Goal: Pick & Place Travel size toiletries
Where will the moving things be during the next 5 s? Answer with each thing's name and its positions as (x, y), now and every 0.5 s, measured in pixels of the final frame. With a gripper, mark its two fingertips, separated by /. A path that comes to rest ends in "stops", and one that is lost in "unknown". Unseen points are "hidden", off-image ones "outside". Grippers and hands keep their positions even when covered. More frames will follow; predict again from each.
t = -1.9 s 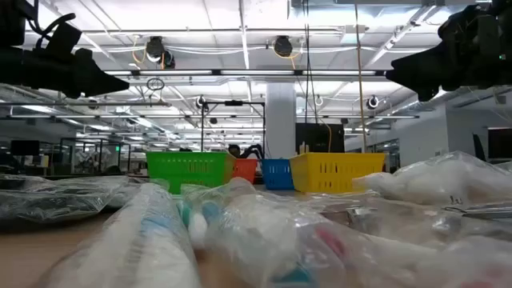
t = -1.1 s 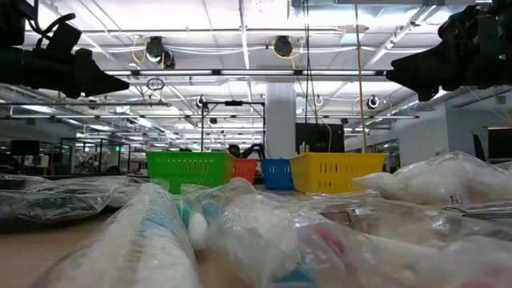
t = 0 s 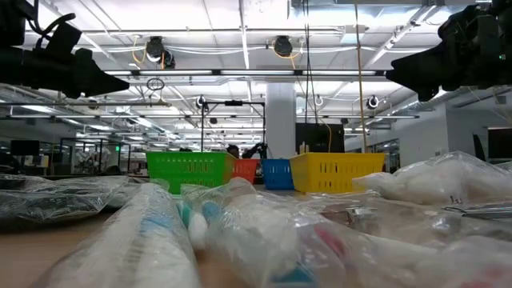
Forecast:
robot's right gripper: (393, 82)/(387, 89) (393, 82)/(387, 89) (393, 82)/(387, 89) (393, 82)/(387, 89) (393, 82)/(387, 89) (393, 82)/(387, 89) (393, 82)/(387, 89) (392, 66)/(386, 81) (391, 68)/(386, 81) (395, 59)/(388, 74) (403, 16)/(386, 38)

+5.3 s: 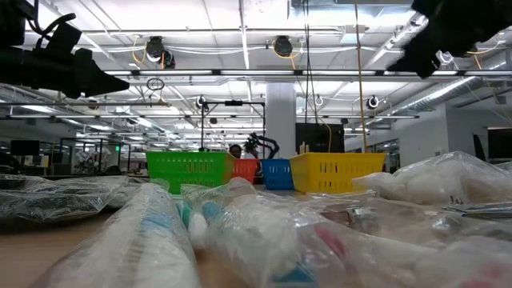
small clear bag of cotton: hidden hidden hidden hidden hidden hidden (461, 130) (406, 92) (341, 51) (321, 98) (320, 113)
robot's right gripper: (401, 60)/(390, 77) (492, 155)/(491, 165) outside/(510, 168) outside outside outside (474, 119)/(473, 121) (404, 69)/(403, 72) (335, 33)/(334, 35) (317, 88)/(317, 89) (314, 99)/(314, 100)

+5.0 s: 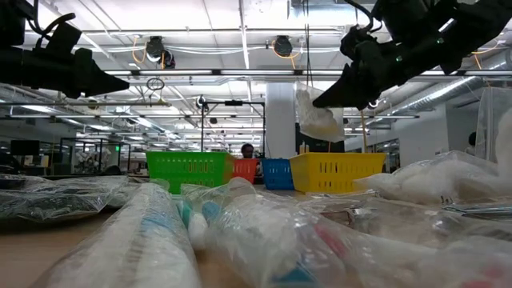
small clear bag of cotton: (320, 113) (304, 100) (293, 142) hidden hidden hidden hidden hidden hidden hidden hidden
robot's right gripper: (314, 99)/(314, 100) (299, 91)/(300, 91) (288, 130)/(289, 130) (290, 137)/(292, 138) (287, 137)/(292, 138) (299, 104)/(302, 108) (423, 67)/(411, 85) outside outside outside outside

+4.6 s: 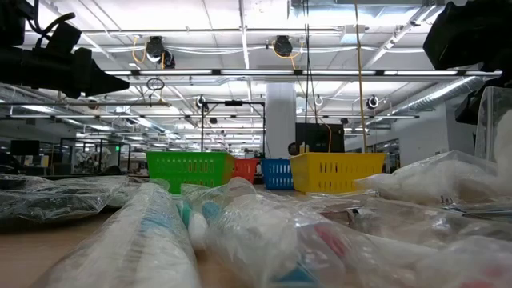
labelled clear bag of cotton: (505, 141) (505, 142) (506, 123) (452, 98) (349, 76) (303, 89) (302, 124) (302, 146) (304, 149) (305, 154) (305, 160)
robot's right gripper: outside outside outside (470, 70)/(469, 71) (336, 66)/(336, 67) (292, 89)/(292, 90) (299, 137)/(299, 138) (304, 145)/(305, 146) (306, 137)/(310, 140) (302, 110)/(305, 115) (300, 128)/(300, 128)

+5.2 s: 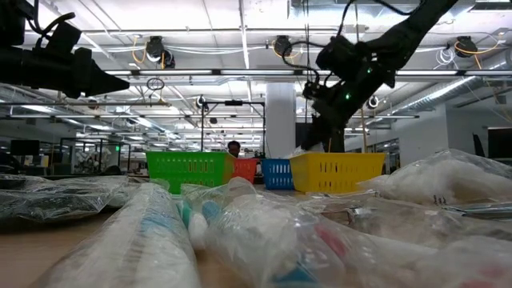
labelled clear bag of cotton: (442, 179) (442, 179) (442, 179) (442, 179) (442, 179) (442, 179) (442, 179) (442, 180) (442, 182) (445, 178) (428, 134)
robot's right gripper: (303, 145)/(303, 145) (308, 165)/(308, 165) (303, 142)/(303, 142) (301, 77)/(300, 79) (395, 43)/(366, 64) (452, 82)/(405, 102) (485, 147)/(427, 159) (483, 158)/(431, 166) (471, 160)/(448, 164) (458, 162)/(458, 163) (448, 77)/(448, 77)

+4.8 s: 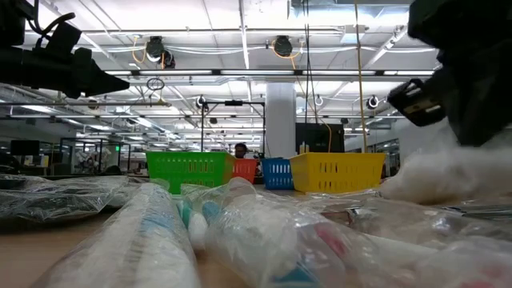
labelled clear bag of cotton: (450, 170) (395, 79) (312, 79) (290, 131) (288, 149) (288, 157) (288, 159) (288, 161) (290, 168) (291, 172) hidden
robot's right gripper: (462, 131)/(461, 131) (411, 30)/(411, 30) (306, 64)/(306, 64) (290, 123)/(290, 123) (291, 150)/(291, 150) (286, 128)/(287, 127) (278, 99)/(279, 98) (285, 140)/(285, 140) (290, 173)/(290, 173) (285, 153)/(285, 153) (284, 80)/(282, 83)

